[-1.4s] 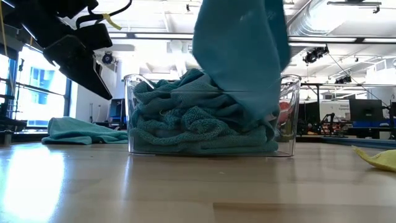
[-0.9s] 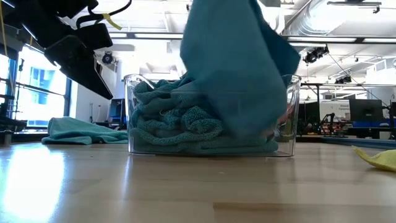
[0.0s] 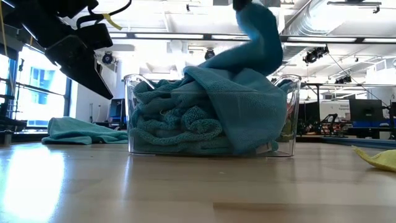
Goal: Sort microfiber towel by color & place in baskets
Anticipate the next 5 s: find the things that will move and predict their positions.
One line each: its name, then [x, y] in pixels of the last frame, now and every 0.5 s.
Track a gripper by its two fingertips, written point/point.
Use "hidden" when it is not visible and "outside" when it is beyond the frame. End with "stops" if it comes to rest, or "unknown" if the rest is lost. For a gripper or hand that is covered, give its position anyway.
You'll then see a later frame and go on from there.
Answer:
teal microfiber towel: [243, 93] [243, 100] [243, 106] [244, 111] stops
teal microfiber towel: [87, 133] [87, 133] [87, 133] [87, 133] [87, 133] [87, 133] [87, 133] [87, 133] [87, 133] [87, 133] [103, 116]
robot's left gripper: [110, 86]/[108, 84] [109, 86]/[108, 84] [109, 86]/[108, 84] [109, 86]/[108, 84] [109, 87]/[107, 85] [109, 87]/[107, 85] [110, 86]/[109, 84] [115, 83]/[116, 81] [111, 94]/[116, 93] [87, 116]/[94, 117] [77, 139]/[81, 140]
robot's right gripper: [238, 11]/[238, 11] [247, 105]/[247, 105] [246, 134]/[246, 134] [236, 94]/[240, 95] [262, 60]/[264, 61] [293, 58]/[293, 59] [315, 98]/[315, 98] [313, 96]/[313, 96] [313, 90]/[313, 90] stops

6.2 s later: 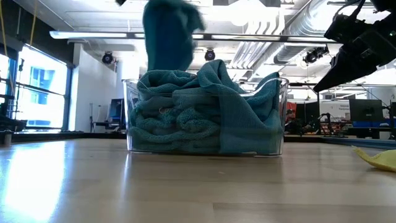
teal microfiber towel: [170, 45] [189, 31] [212, 35] [221, 53] [223, 79] [225, 93] [226, 88] [227, 81] [227, 81] [227, 86] [226, 90]
robot's left gripper: outside outside outside outside [226, 72]/[226, 72] [232, 104]/[233, 103] [229, 95]/[234, 91] [222, 45]/[225, 38] [207, 56]/[208, 52] [211, 98]/[214, 93] [206, 96]/[210, 91]

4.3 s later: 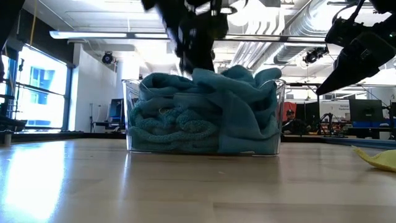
teal microfiber towel: [227, 82] [226, 92] [225, 86] [225, 82] stops
yellow microfiber towel: [384, 160] [384, 160] [384, 160] [384, 160] [384, 160] [384, 160] [384, 160] [384, 160] [386, 161] [385, 161] [364, 126]
robot's left gripper: [213, 75]/[215, 70] [204, 107]/[207, 102] [204, 72]/[206, 66] [182, 42]/[182, 36] [145, 51]/[145, 47] [132, 59]/[133, 57] [128, 65]/[129, 63] stops
robot's right gripper: [317, 94]/[317, 94] [317, 94]/[317, 94] [318, 94]/[318, 94] [318, 95]/[318, 95] [323, 91]/[323, 91] [382, 86]/[382, 86] outside outside outside outside outside

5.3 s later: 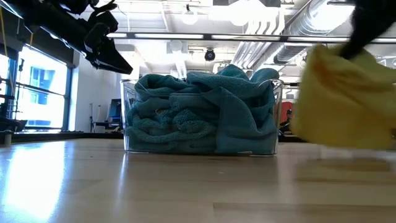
yellow microfiber towel: [348, 100] [260, 40] [212, 58] hidden hidden hidden hidden hidden hidden hidden hidden
robot's right gripper: [344, 65]/[344, 65] [272, 14]/[272, 15] [218, 41]/[218, 41] [194, 96]/[194, 96] [191, 131]/[193, 131] [188, 105]/[193, 108] [182, 77]/[187, 81] [190, 118]/[197, 120] [189, 126]/[195, 128] [189, 101]/[195, 104] [196, 93]/[202, 95]

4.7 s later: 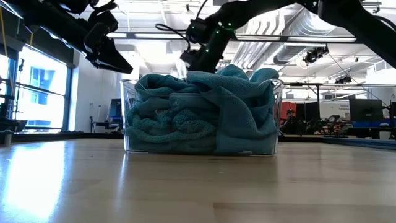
robot's left gripper: [130, 63]/[131, 60] [129, 63]/[131, 61] [128, 65]/[129, 62] [139, 51]/[139, 46] [133, 41]/[132, 37] [115, 39]/[112, 34] [102, 38]/[97, 33] [100, 38]/[94, 33] [98, 37]/[98, 37] stops
robot's right gripper: [188, 94]/[193, 97] [199, 91]/[205, 92] [218, 72]/[222, 74] [270, 60]/[275, 64] [294, 79]/[298, 83] [294, 79]/[298, 83] [294, 79]/[298, 83] [294, 79]/[297, 83] [292, 96]/[292, 97] [293, 87]/[293, 87] [309, 80]/[309, 80]

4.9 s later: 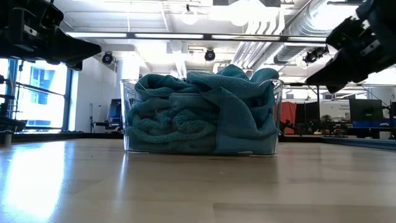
robot's right gripper: [307, 82]/[307, 82] [313, 65]/[313, 65] [315, 53]/[315, 53] stops

